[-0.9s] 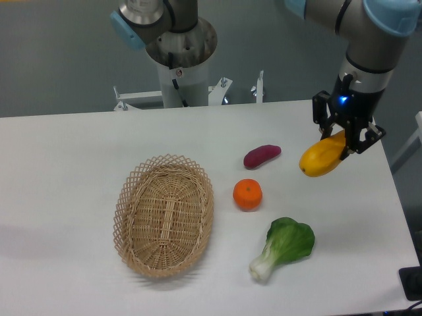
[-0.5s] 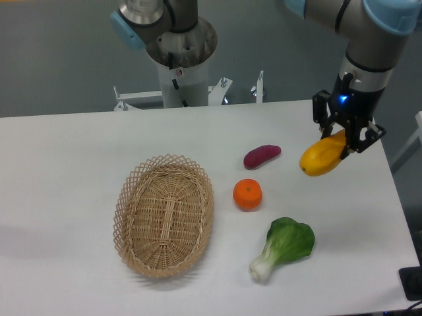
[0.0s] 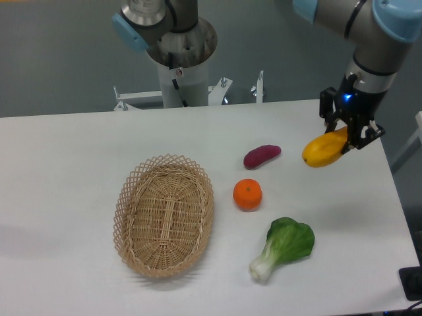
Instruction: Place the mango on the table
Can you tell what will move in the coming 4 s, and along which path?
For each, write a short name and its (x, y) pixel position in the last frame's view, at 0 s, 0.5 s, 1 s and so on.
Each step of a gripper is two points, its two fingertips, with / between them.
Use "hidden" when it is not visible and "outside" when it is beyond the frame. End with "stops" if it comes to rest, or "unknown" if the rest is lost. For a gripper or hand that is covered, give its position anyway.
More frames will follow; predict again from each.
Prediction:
yellow mango: (326, 147) (330, 149) (327, 164) (318, 169) (316, 170) stops
gripper: (342, 149)/(330, 138) (346, 151)/(337, 140) (343, 170)/(335, 160) (328, 170)/(320, 160) (322, 171)/(314, 161) (331, 176)/(311, 152) (343, 174)/(321, 150) (368, 172)/(337, 146) (392, 160)/(356, 134)

